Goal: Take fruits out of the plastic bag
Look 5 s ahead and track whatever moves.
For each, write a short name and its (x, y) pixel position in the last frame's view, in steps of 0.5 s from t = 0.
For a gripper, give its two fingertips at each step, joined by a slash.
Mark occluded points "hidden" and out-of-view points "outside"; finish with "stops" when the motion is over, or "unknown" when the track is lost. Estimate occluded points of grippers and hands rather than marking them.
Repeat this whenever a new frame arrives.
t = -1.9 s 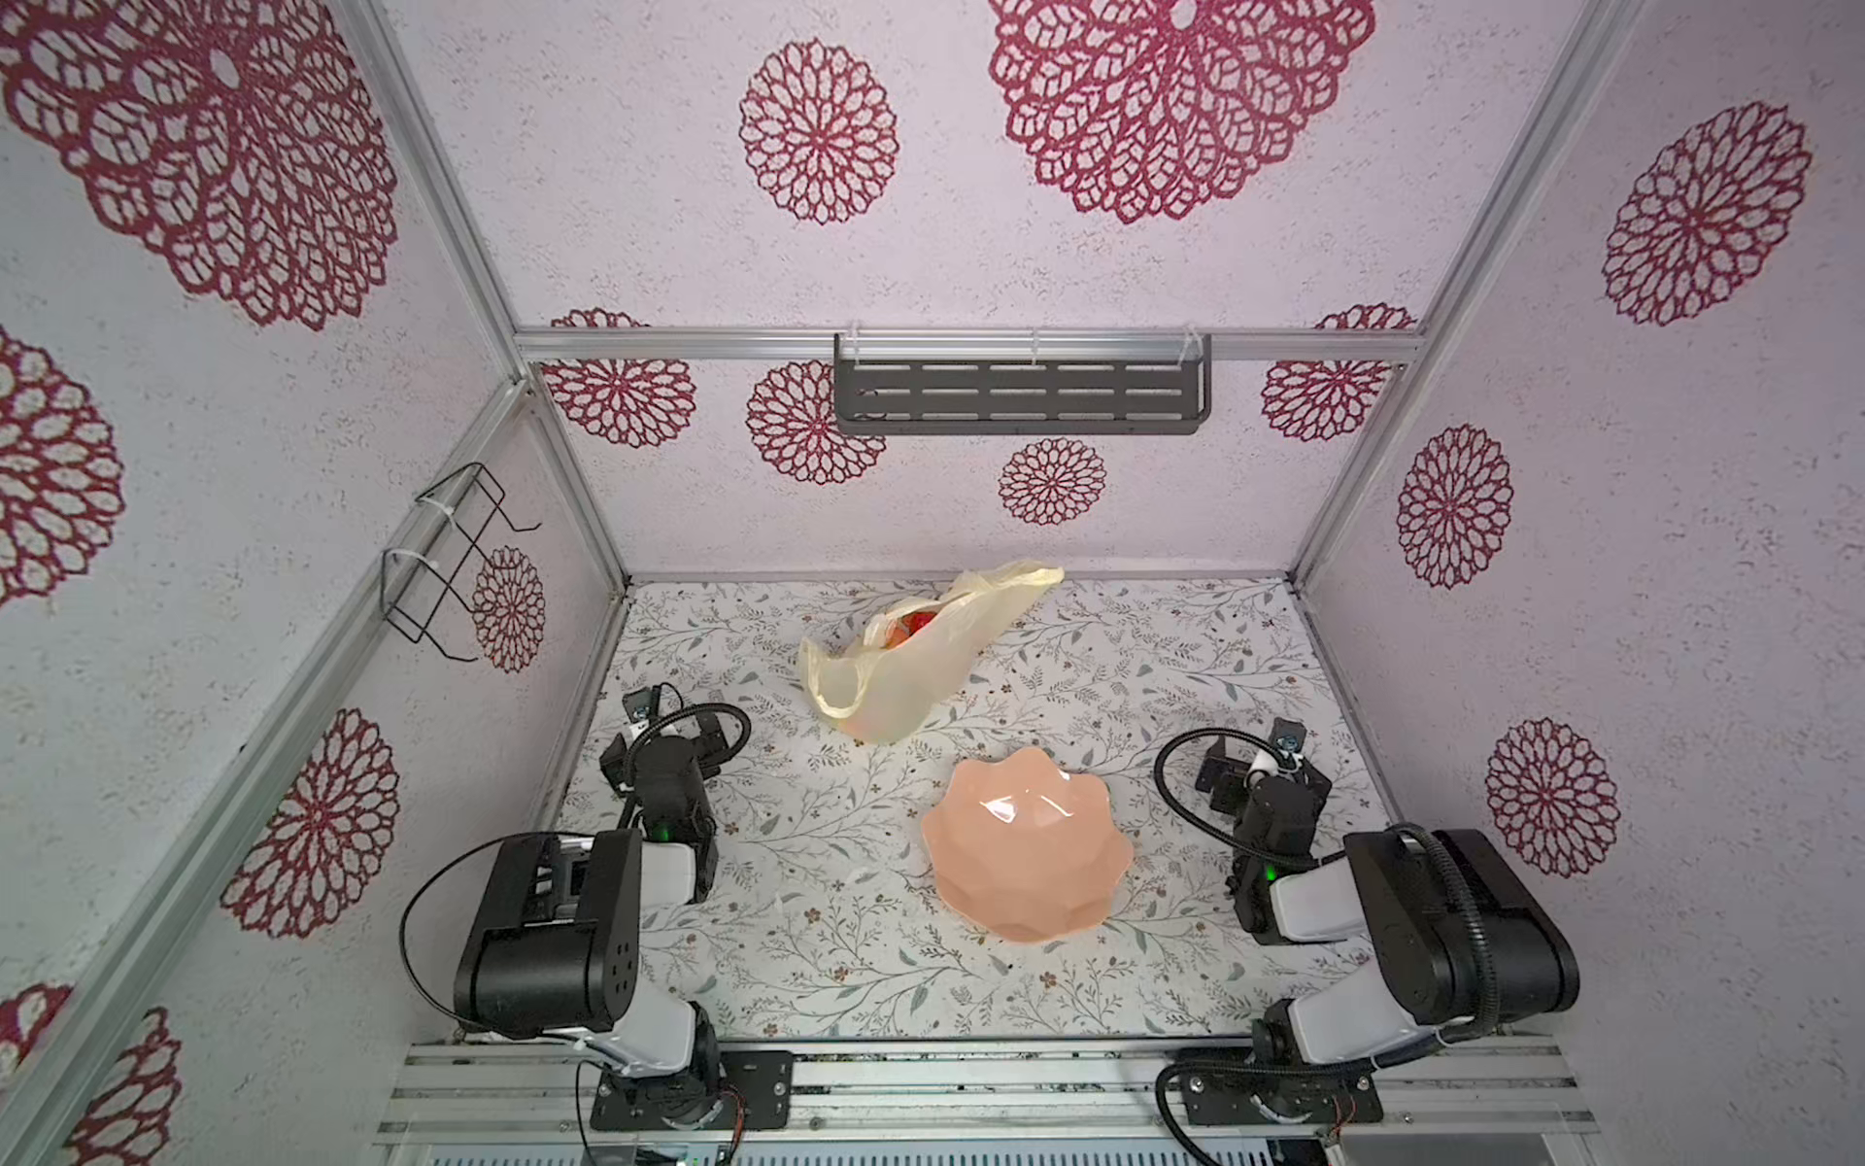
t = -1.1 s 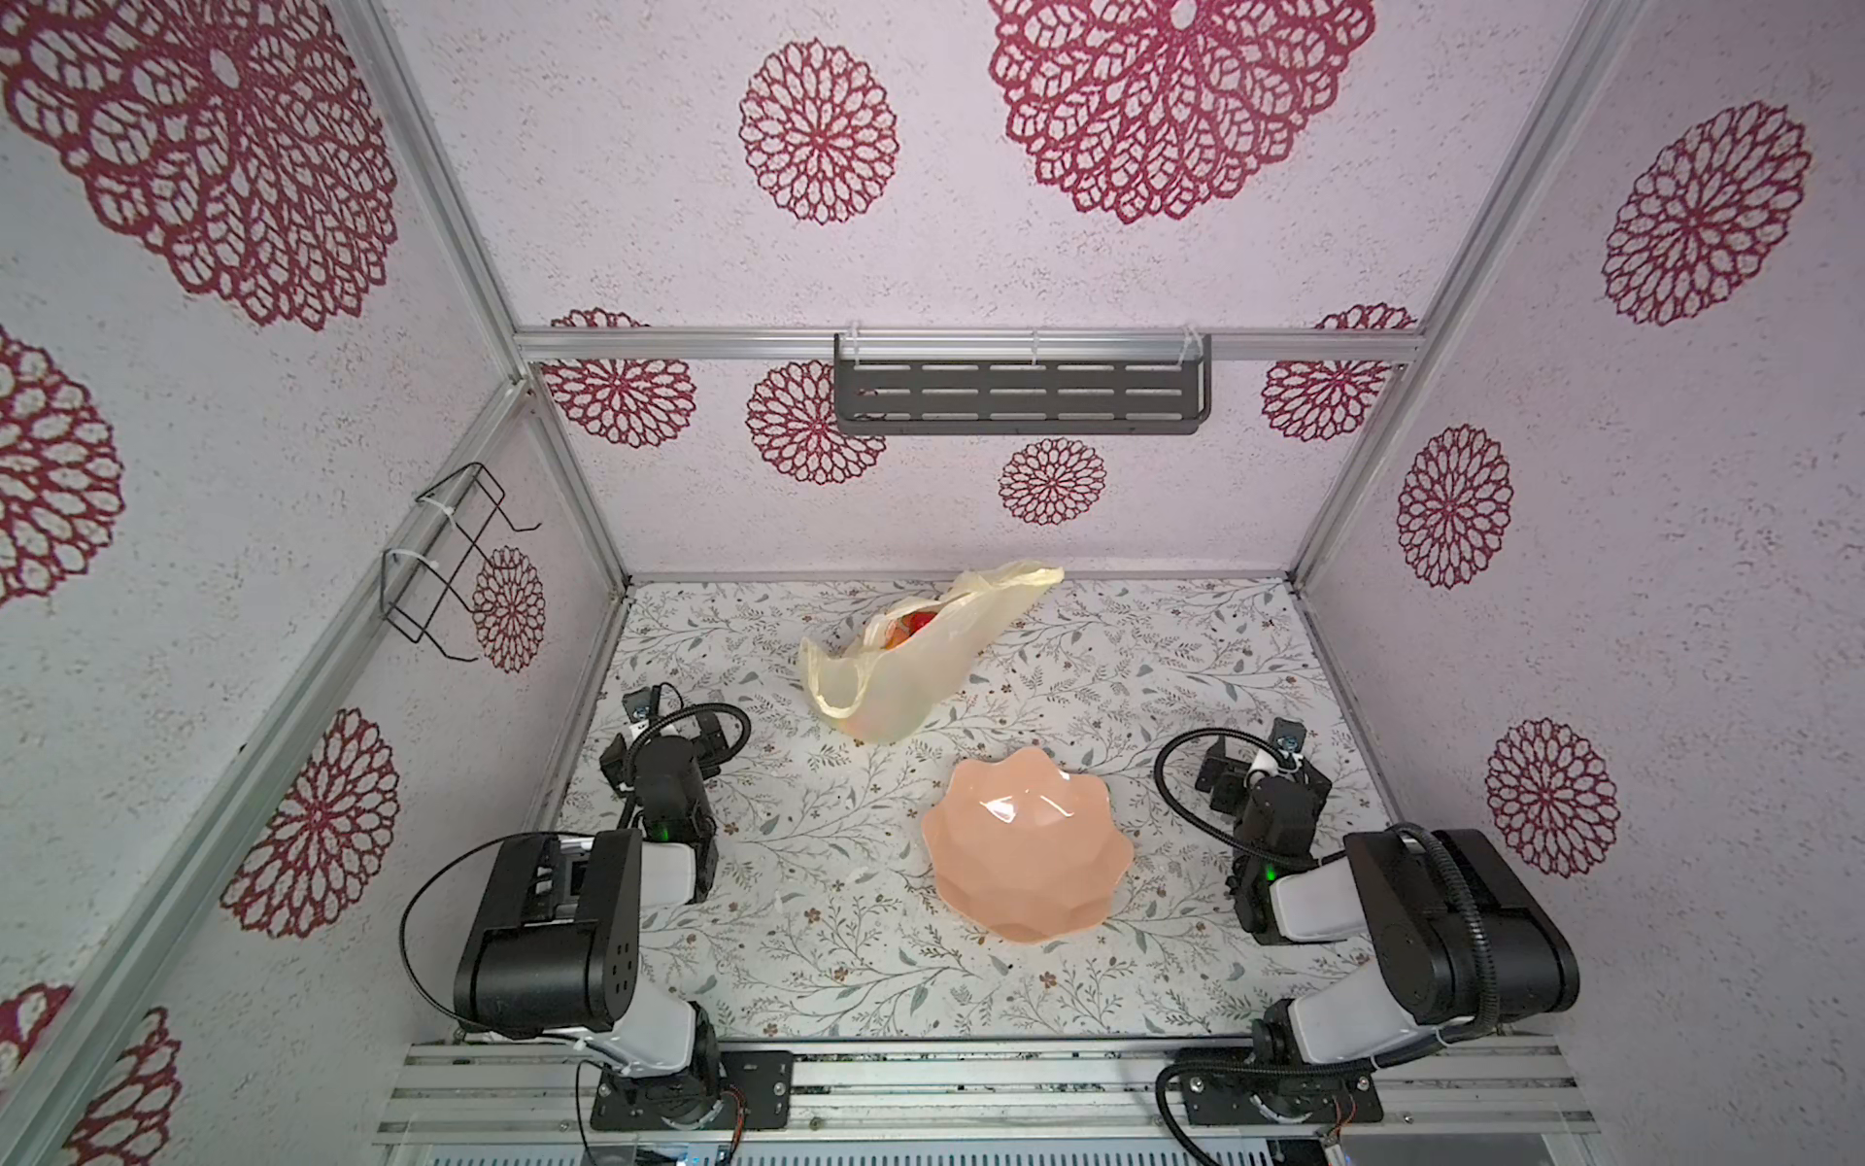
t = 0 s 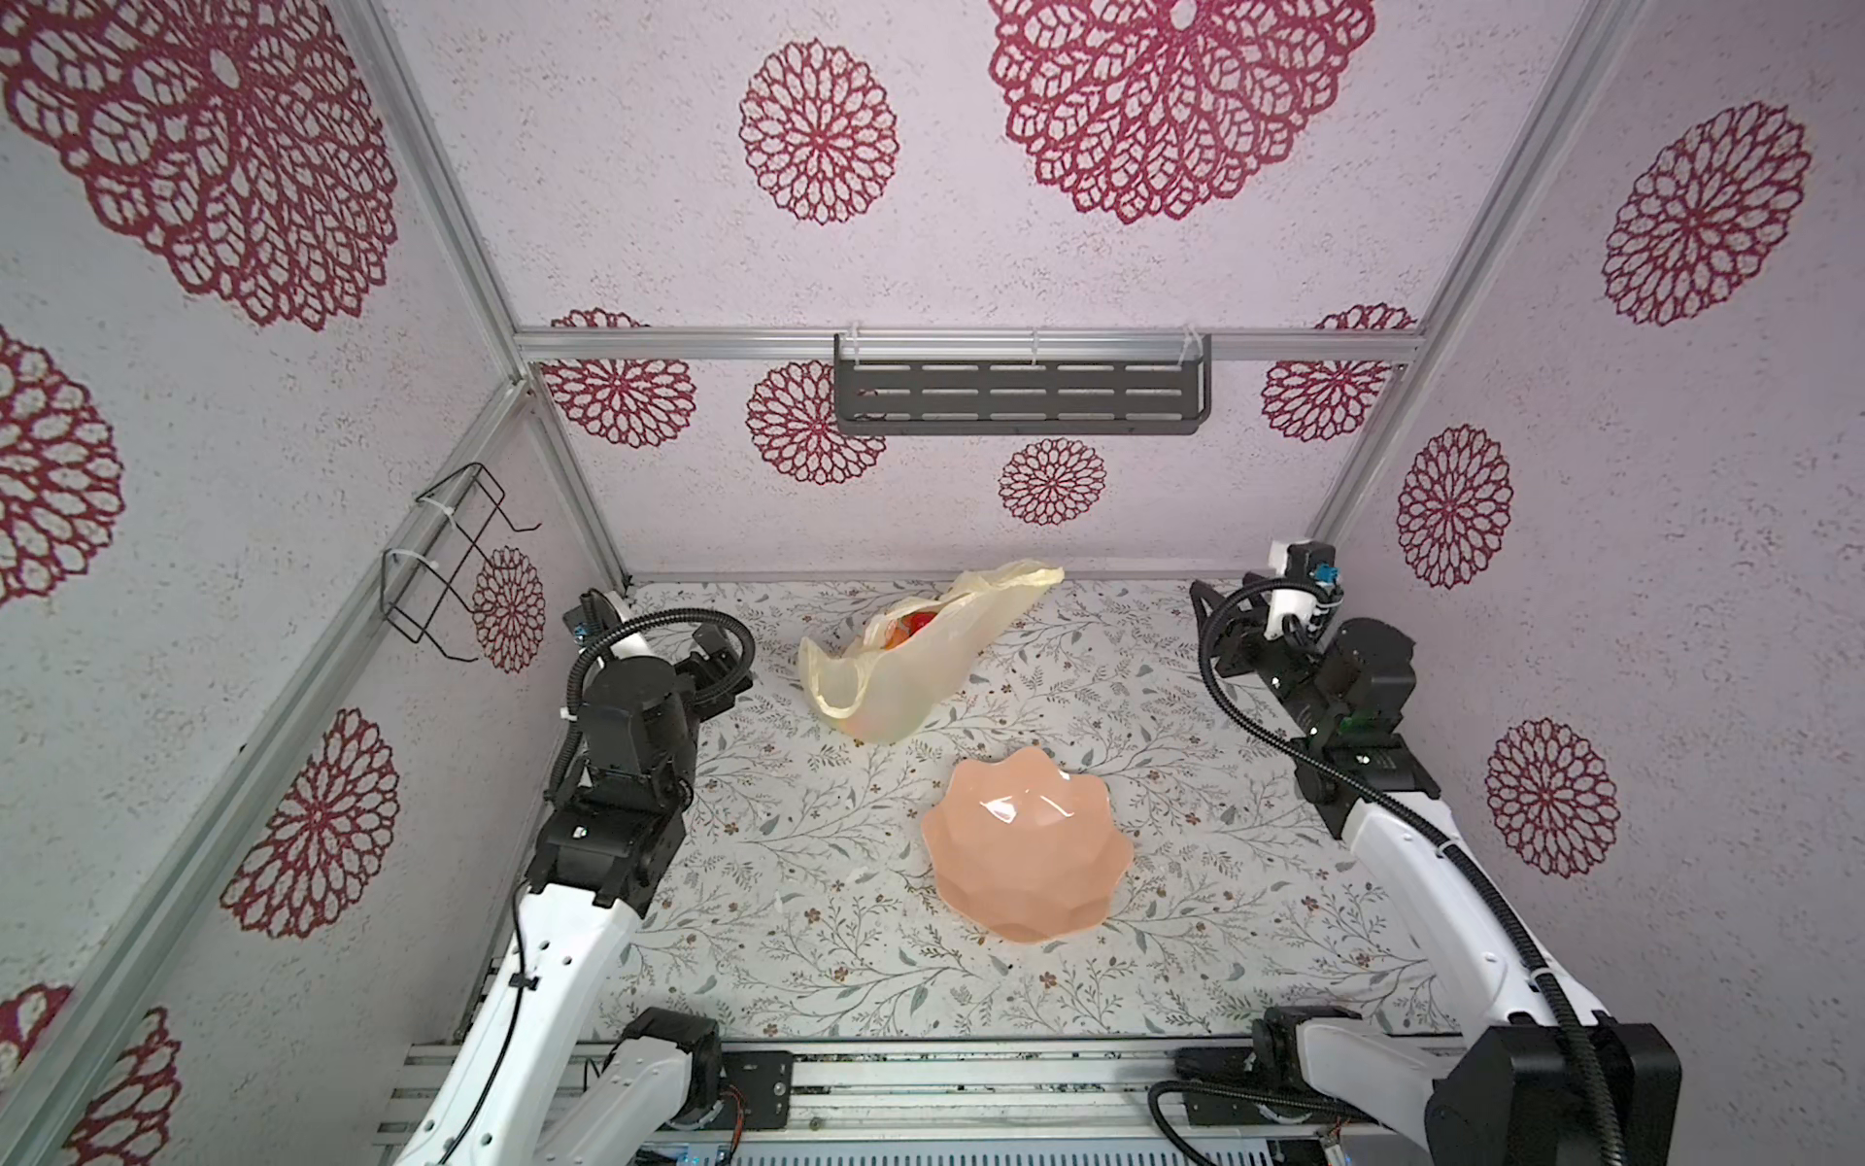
cream plastic bag: (915, 662) (915, 662) (915, 662) (915, 662) (915, 659) (919, 650) (951, 635) (954, 623) (951, 633) (948, 652) (926, 672)
robot's left gripper: (640, 660)/(716, 621) (757, 707)/(809, 664) (800, 715)/(836, 674) (826, 705)/(849, 680) (824, 700)/(838, 687) (828, 672)/(830, 670) (782, 539)/(784, 538) (777, 508)/(779, 507) (805, 588)/(807, 587) (852, 676)/(854, 676) (871, 723)/(873, 723)
robot's right gripper: (1194, 588)/(1244, 579) (1099, 571)/(1134, 546) (1044, 594)/(1066, 557) (1032, 601)/(1046, 572) (1017, 581)/(1020, 574) (1021, 546)/(1023, 543) (1126, 457)/(1129, 456) (1135, 463)/(1139, 462) (1111, 532)/(1117, 531) (1115, 580)/(1160, 568) (1008, 618)/(1019, 607)

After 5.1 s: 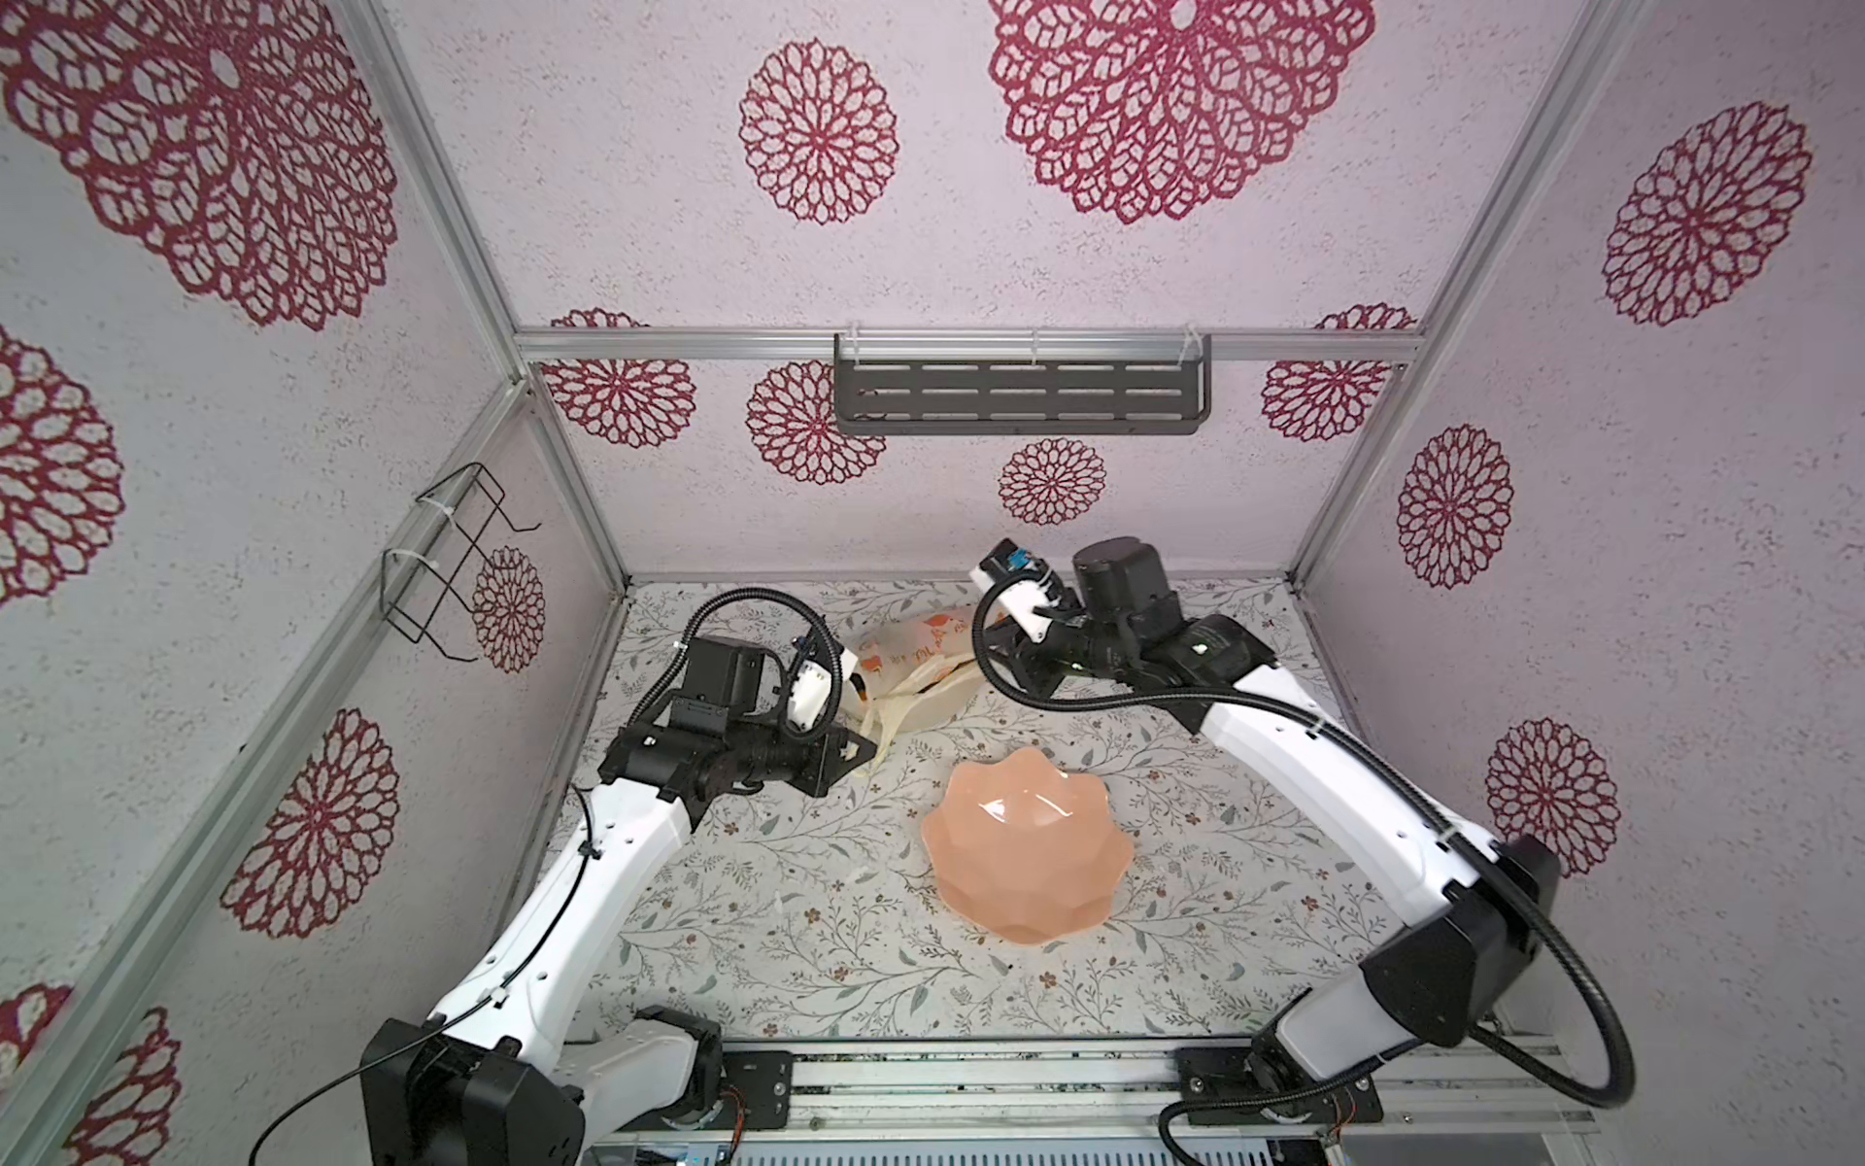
robot's left gripper: (873, 750)/(875, 751) (865, 777)/(867, 778) (867, 780)/(869, 781) (868, 781)/(870, 782) (866, 781)/(868, 782) (865, 781)/(867, 782) (864, 780)/(866, 781) (864, 781)/(866, 782) (840, 765)/(842, 766) (854, 785)/(856, 786) (857, 796)/(859, 798)
robot's right gripper: (978, 648)/(987, 636) (940, 708)/(949, 697) (935, 705)/(945, 693) (942, 672)/(962, 652) (933, 605)/(960, 587) (928, 628)/(957, 605) (940, 680)/(951, 667) (895, 653)/(916, 633) (923, 571)/(967, 551) (917, 669)/(962, 640) (907, 657)/(956, 627)

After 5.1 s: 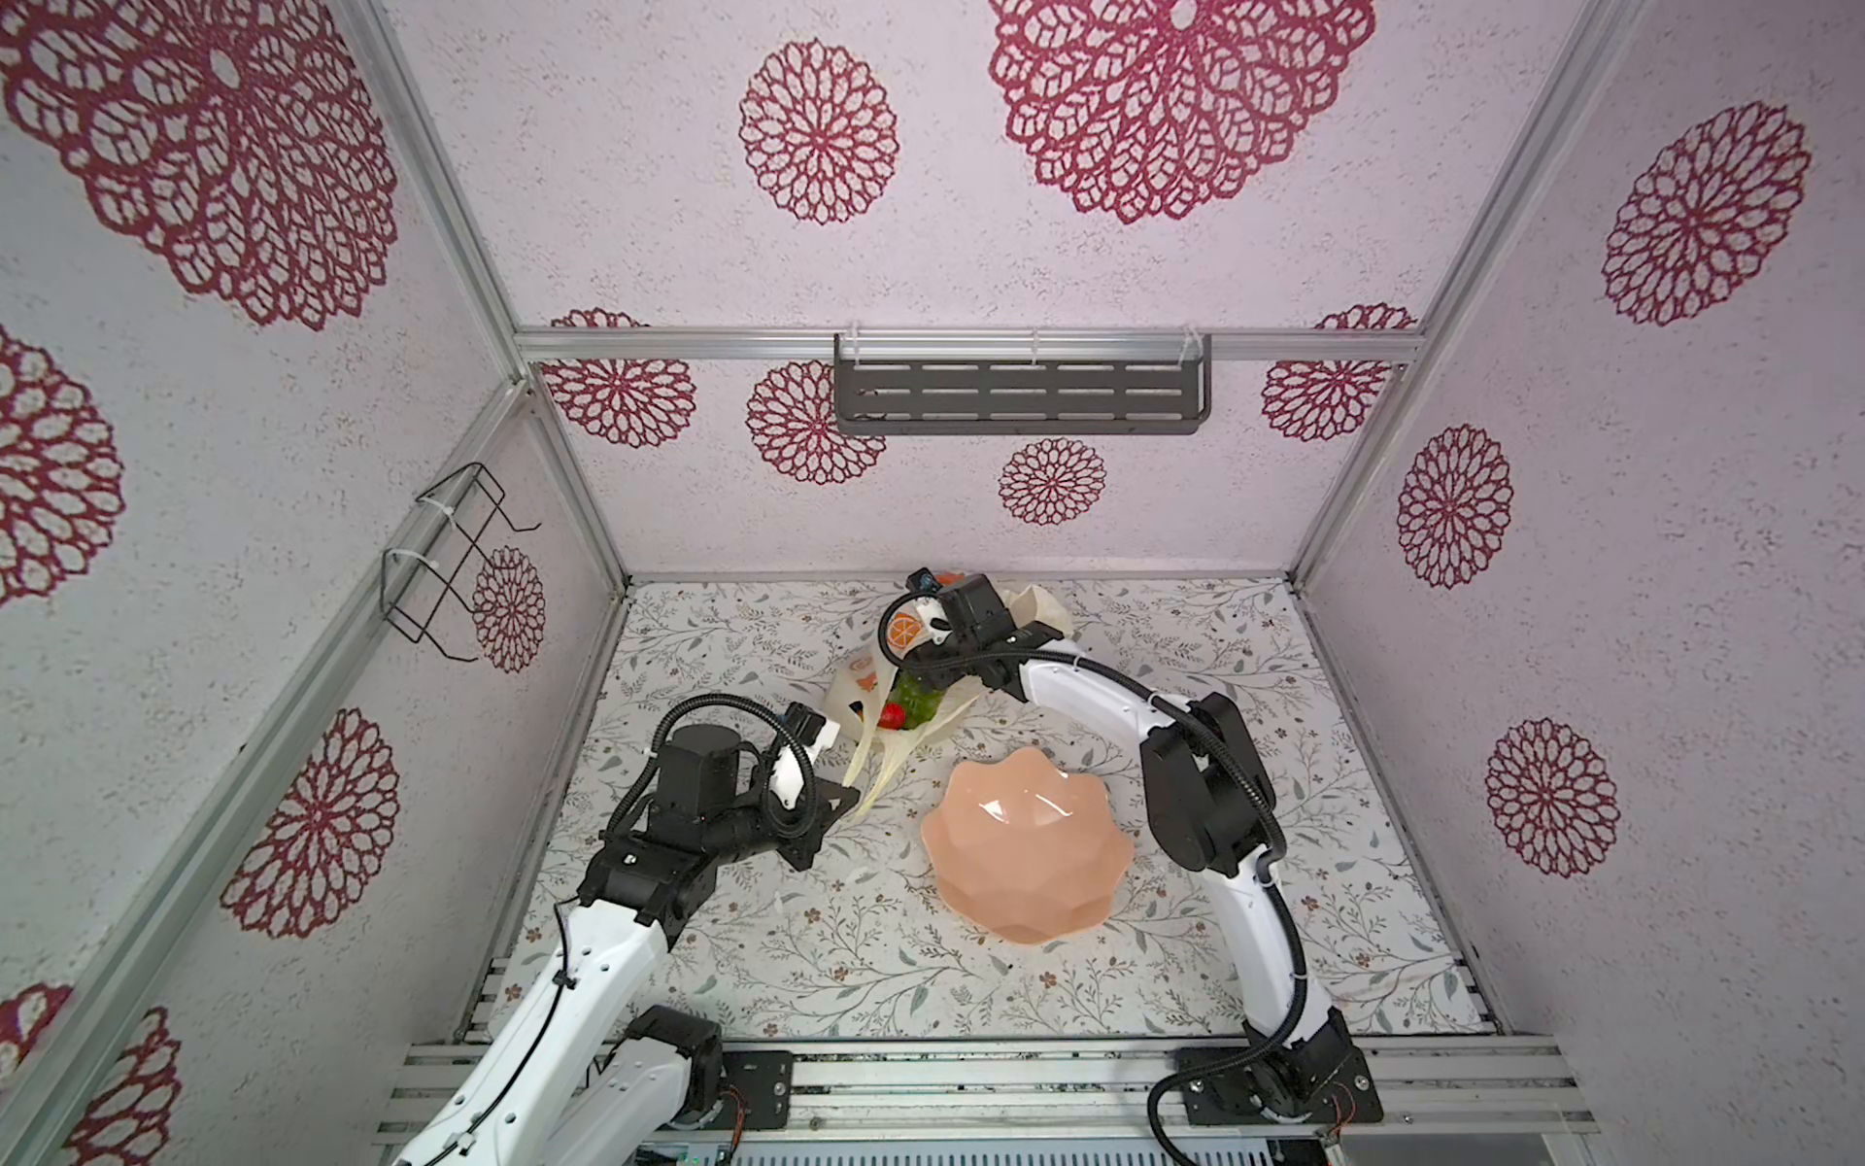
pink-red peach: hidden hidden hidden hidden (915, 647) (924, 662) (932, 665) (988, 755) (1029, 816) stops
robot's left gripper: (857, 796)/(859, 798) (854, 793)/(856, 795) (847, 789)/(852, 792) (827, 777)/(832, 780) (798, 753)/(803, 755) (801, 752)/(804, 753) (803, 751)/(806, 752) (809, 755)/(812, 756) stops
robot's right gripper: (908, 660)/(955, 631) (913, 660)/(958, 633) (917, 667)/(950, 648) (913, 644)/(941, 629) (910, 652)/(936, 636) (923, 678)/(945, 659) (931, 682)/(951, 657) (985, 777)/(1007, 749) (1024, 837)/(1051, 813) (1014, 843)/(1042, 823) (1007, 846)/(1042, 822)

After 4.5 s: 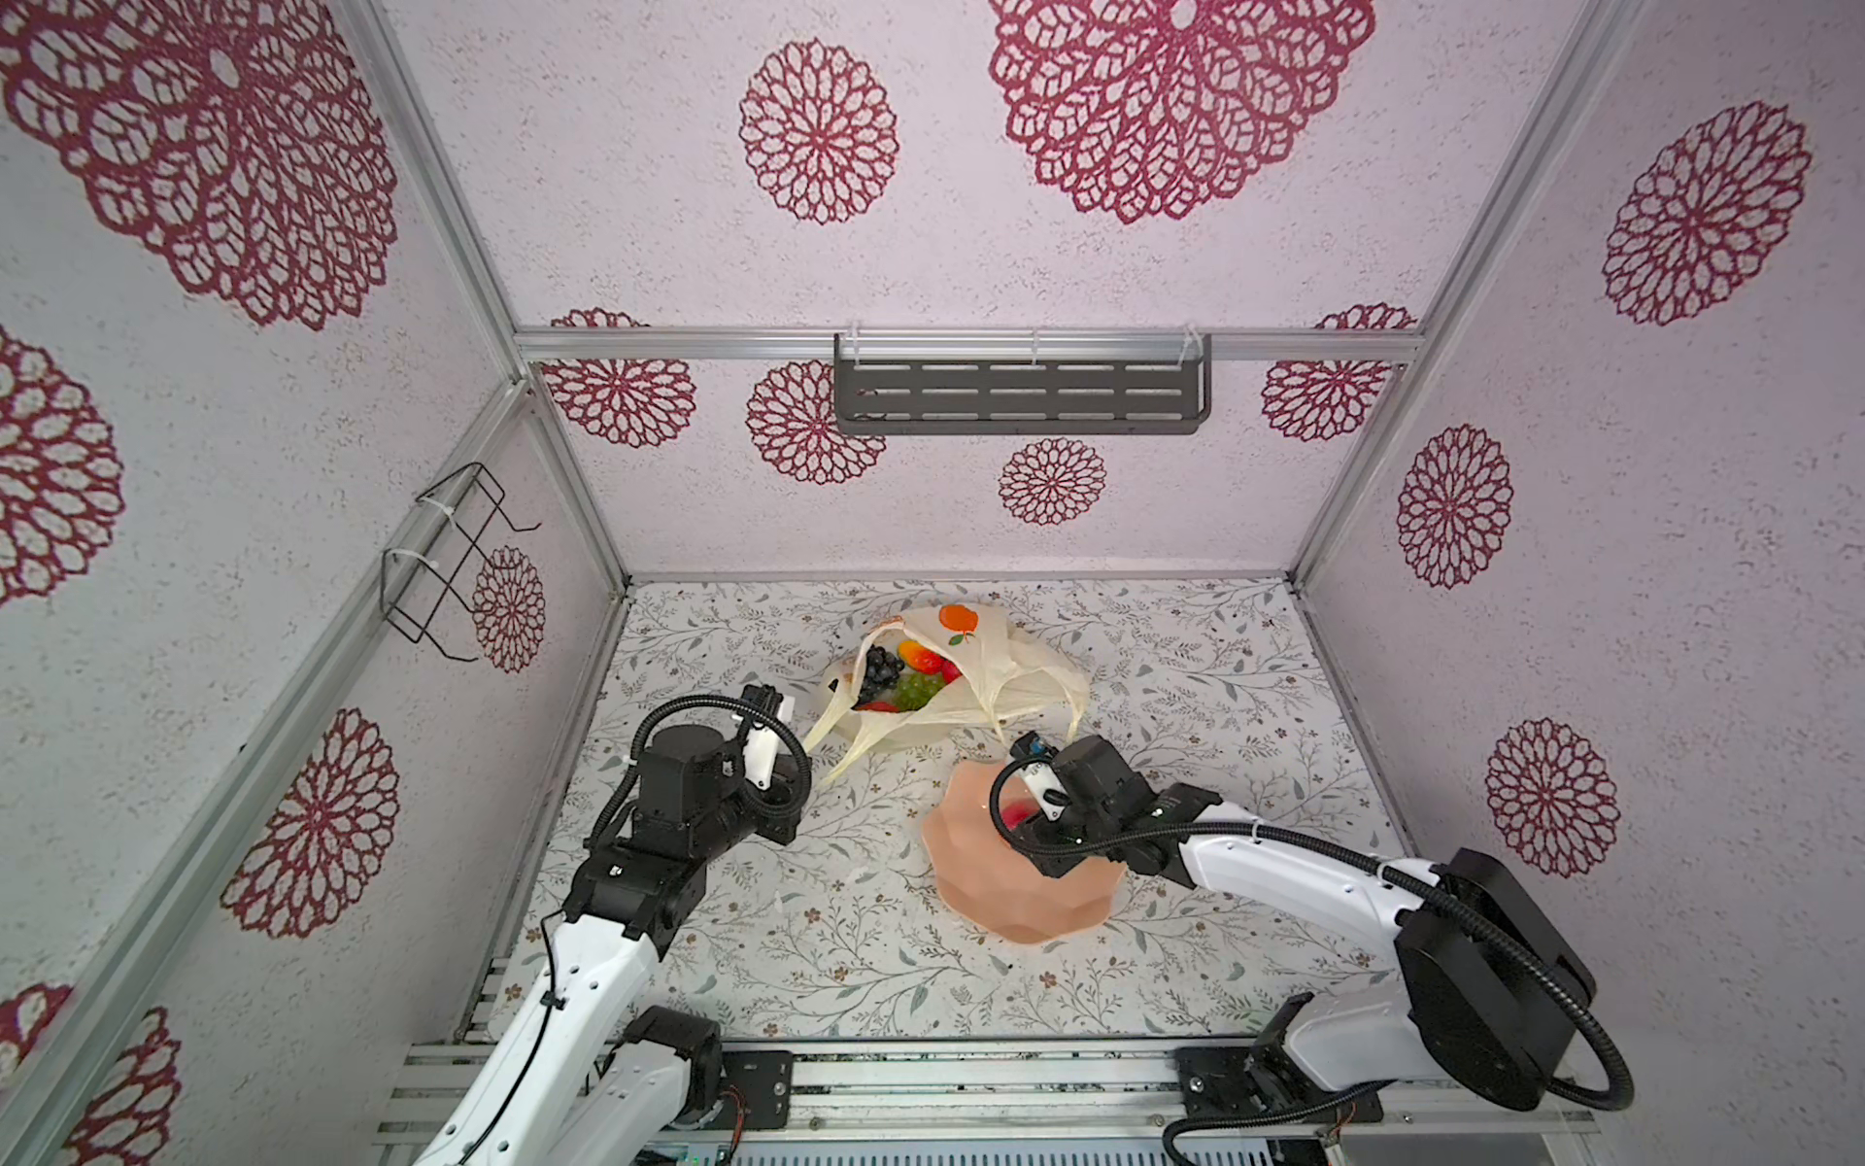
cream plastic bag: (944, 679) (944, 679) (943, 678) (937, 675) (932, 678) (932, 673) (932, 664) (950, 657) (986, 662) (987, 680) (976, 687)
robot's left gripper: (808, 762)/(813, 764) (808, 765)/(814, 767) (807, 765)/(815, 768) (811, 765)/(818, 768) (815, 767)/(822, 770) (812, 765)/(818, 768) (807, 763)/(812, 765) (785, 646)/(788, 647) (804, 640)/(807, 641) (865, 688)/(868, 690) (879, 676)/(881, 678)
robot's right gripper: (1014, 843)/(1042, 823) (1007, 846)/(1042, 822) (1004, 826)/(1043, 799) (962, 714)/(983, 696) (905, 706)/(926, 691) (929, 661)/(958, 644) (983, 609)/(1019, 594) (1038, 507)/(1081, 496) (1079, 628)/(1122, 617) (1006, 652)/(1049, 636) (928, 644)/(963, 626)

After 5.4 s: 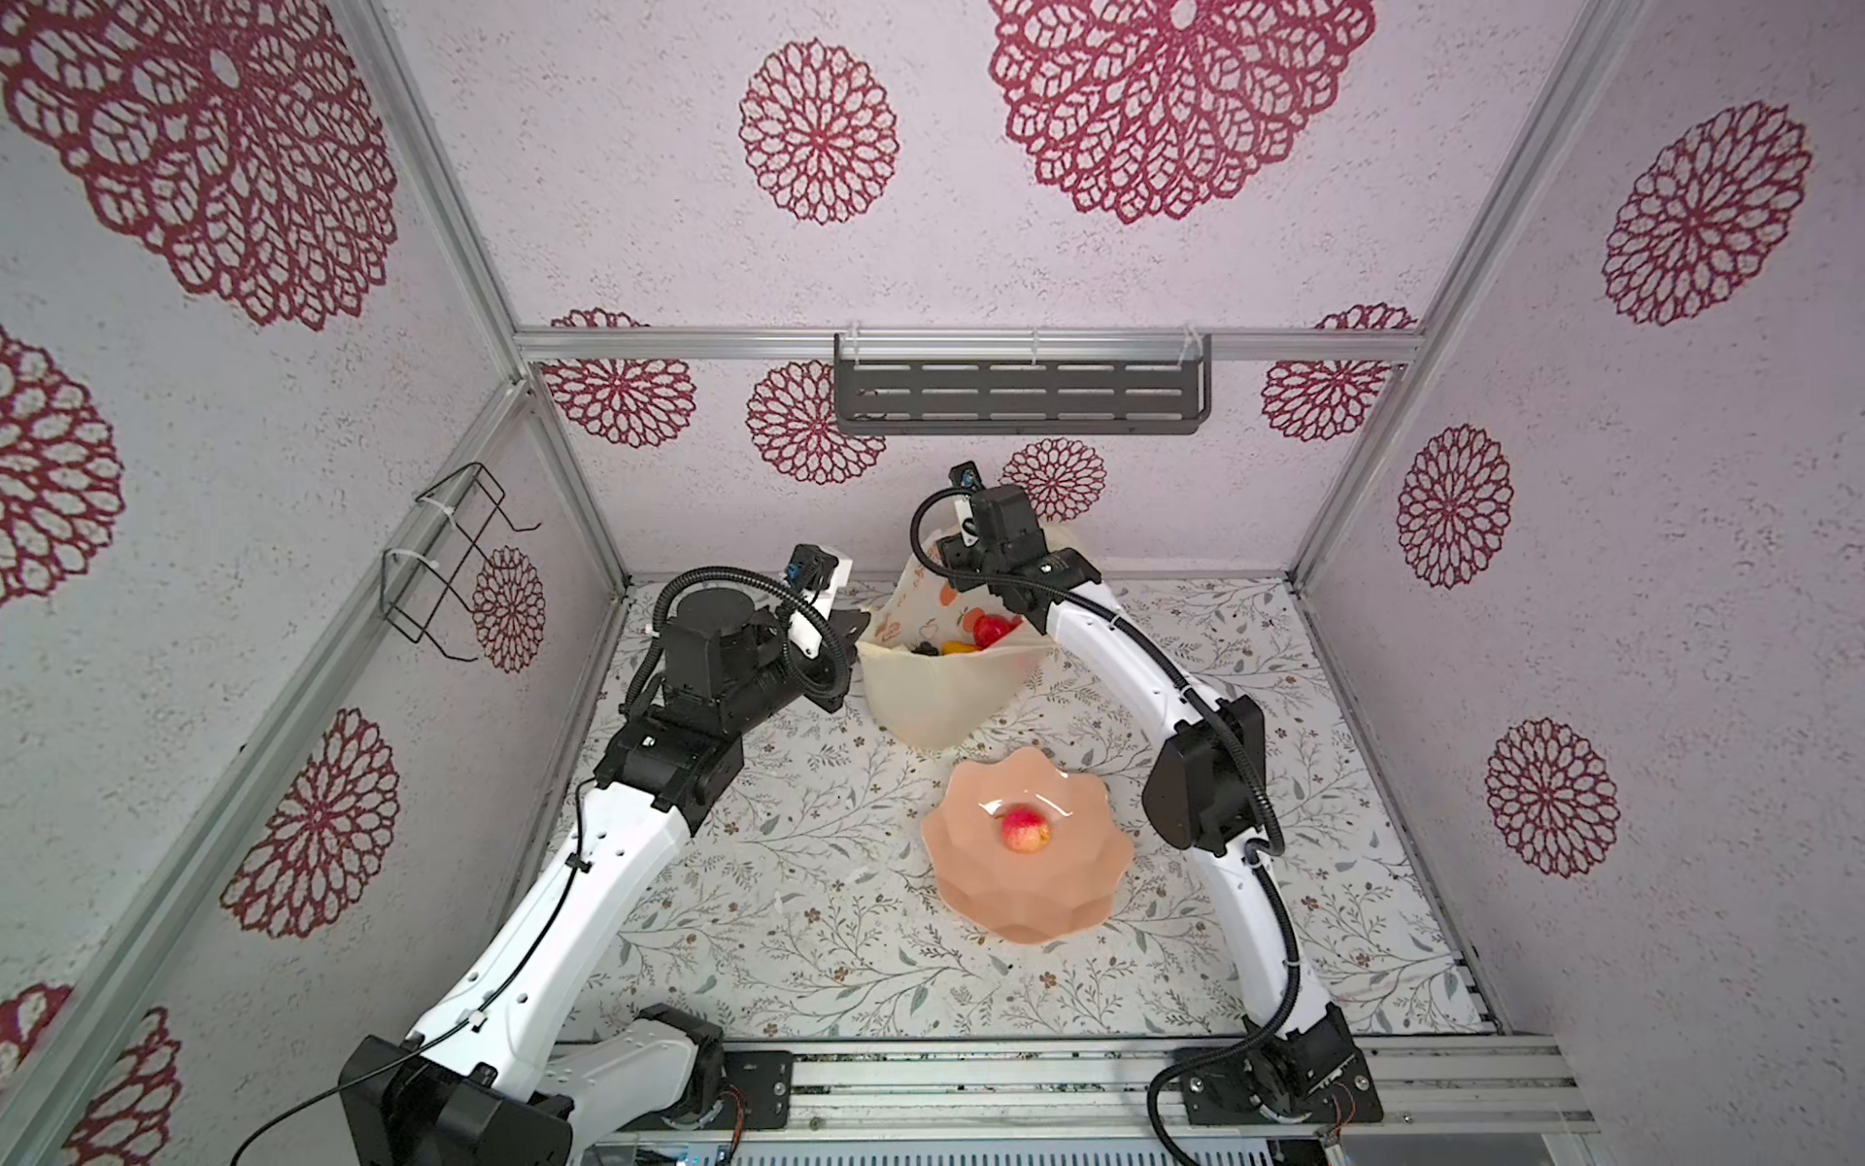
cream plastic bag: (950, 647) (965, 633) (988, 641) (983, 661) (975, 666) (967, 668) (959, 670) (958, 669) (956, 662) stops
robot's left gripper: (864, 616)/(866, 618) (849, 663)/(852, 665) (851, 715)/(855, 718) (845, 713)/(848, 714) (842, 712)/(844, 713) (844, 712)/(846, 712) (846, 711)/(848, 712) (838, 707)/(840, 708) (794, 690)/(797, 690) stops
robot's right gripper: (949, 545)/(990, 530) (962, 620)/(1006, 599) (919, 685)/(961, 658) (920, 729)/(963, 699) (895, 726)/(942, 695) (866, 716)/(912, 682) (851, 712)/(897, 682) (862, 706)/(890, 688) (877, 682)/(907, 665) (893, 670)/(922, 655) (913, 658)/(941, 645)

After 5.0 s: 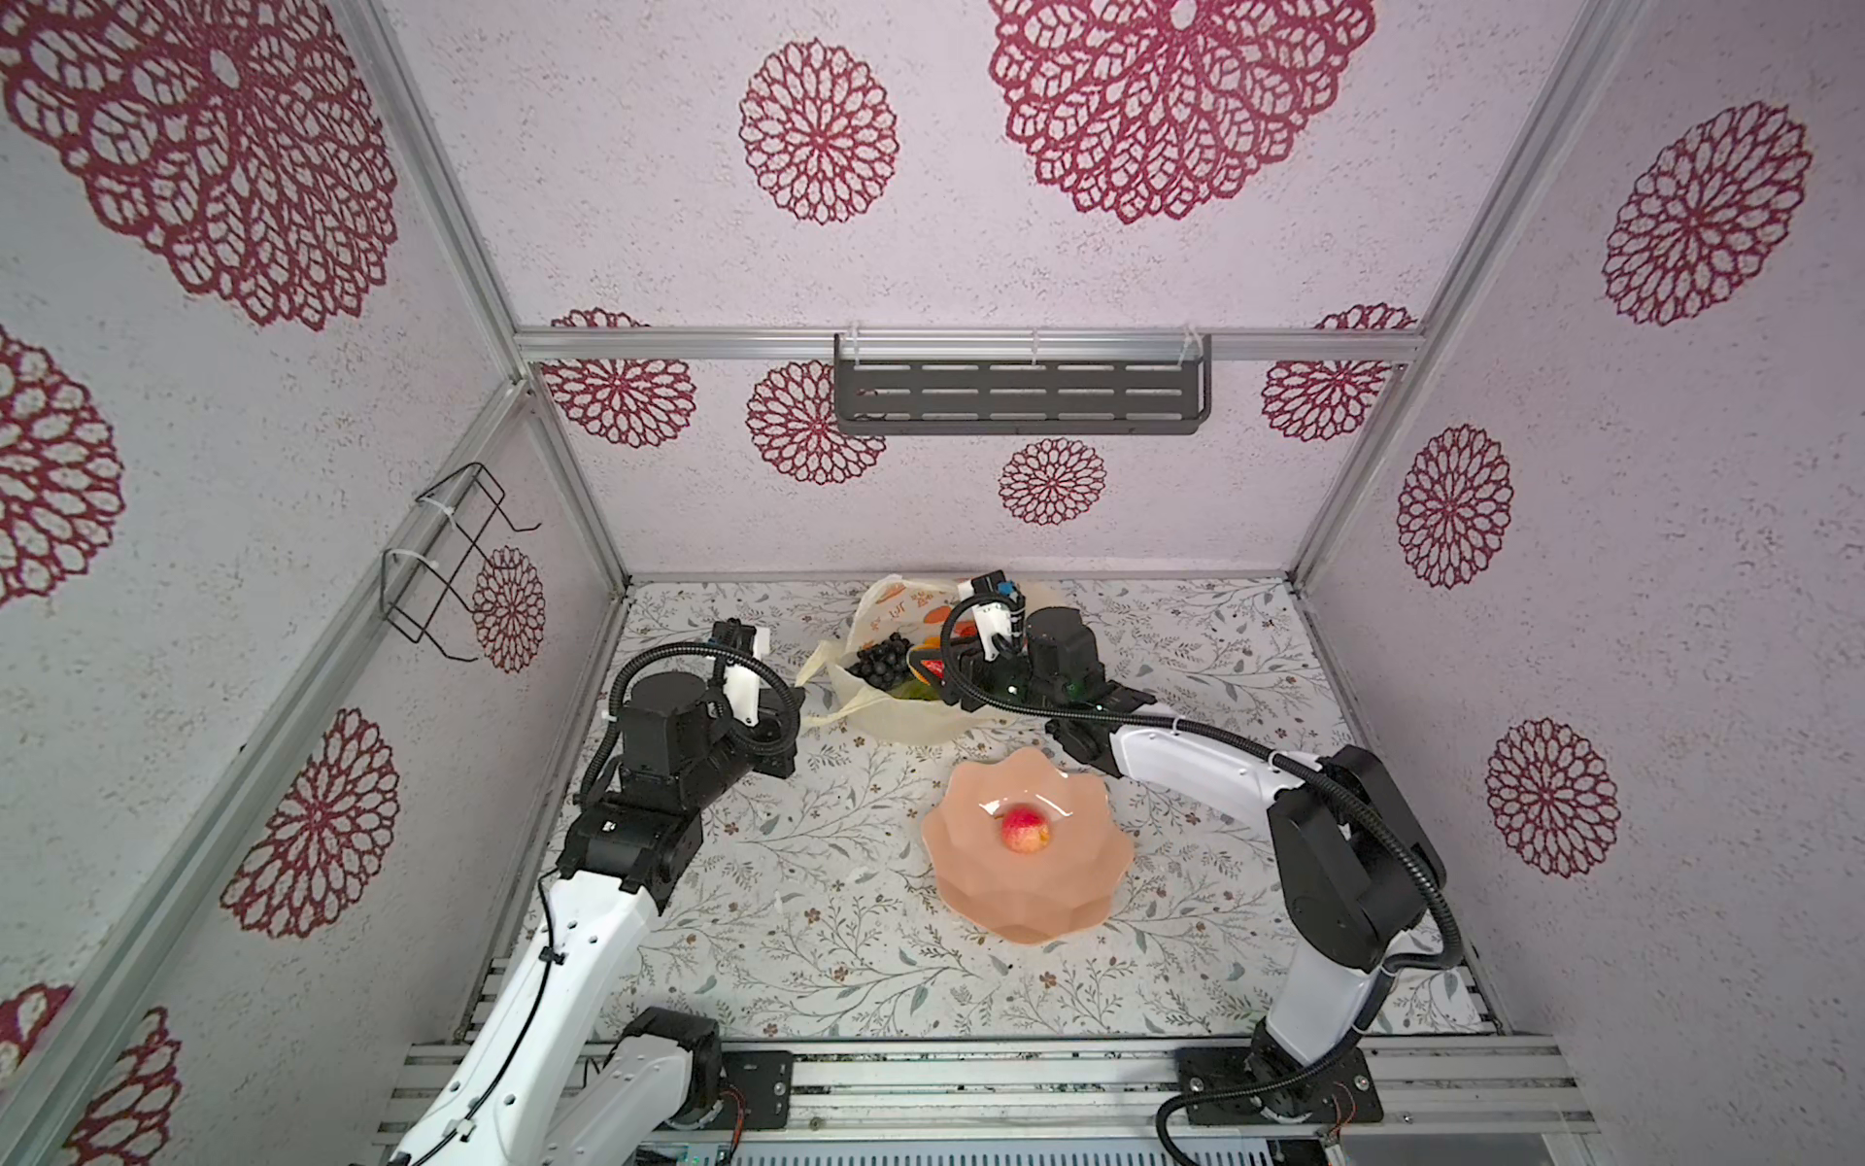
red-yellow mango: (930, 668) (959, 653) (1019, 724) (1026, 851) (1012, 865) stops
robot's left gripper: (800, 693)/(802, 693) (795, 694)/(797, 695) (792, 694)/(794, 694) (794, 694)/(797, 695) (796, 698)/(799, 699) (798, 701)/(801, 701) (820, 705)/(822, 706) (823, 757)/(825, 758) (823, 777)/(825, 778) stops
robot's right gripper: (913, 658)/(941, 645) (947, 636)/(980, 617) (1000, 721)/(1031, 698) (1010, 859)/(1040, 838) (972, 869)/(1005, 845) (964, 869)/(1008, 836) (929, 767)/(965, 735) (929, 690)/(954, 671) (915, 684)/(939, 664) (935, 628)/(980, 598) (954, 643)/(1005, 617)

